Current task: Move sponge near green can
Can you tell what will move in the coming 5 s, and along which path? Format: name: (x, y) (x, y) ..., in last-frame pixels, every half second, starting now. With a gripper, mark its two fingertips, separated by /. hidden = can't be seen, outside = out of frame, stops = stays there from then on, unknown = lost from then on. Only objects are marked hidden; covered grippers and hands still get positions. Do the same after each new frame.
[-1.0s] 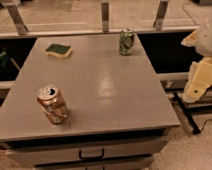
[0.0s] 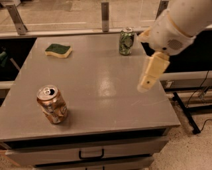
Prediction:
green and yellow sponge: (59, 50) (59, 50) (59, 50) (59, 50) (59, 50) (59, 50) (59, 50) (59, 50) (59, 50) (58, 49) (58, 43)
robot gripper: (141, 90)/(139, 39) (110, 78)/(110, 29) (100, 76)/(103, 29) (77, 67)/(82, 31) (53, 57)/(60, 34) (38, 52)/(47, 37) (39, 56)/(49, 41) (41, 60)/(52, 44) (49, 61)/(60, 47) (59, 56)/(64, 46) (60, 51)/(65, 41)

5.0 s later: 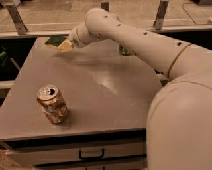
green and yellow sponge: (58, 43) (56, 44) (69, 46) (94, 48) (107, 50) (117, 52) (128, 52) (134, 54) (138, 55) (137, 57) (135, 59)
robot gripper: (60, 51)/(65, 41) (59, 53)/(64, 42) (73, 55)/(77, 44) (97, 56)/(101, 45) (110, 58)/(113, 47) (120, 59)/(123, 49) (131, 59)/(133, 49) (137, 61)/(139, 50) (140, 62)/(142, 52) (138, 64)/(141, 53) (134, 68)/(140, 52)

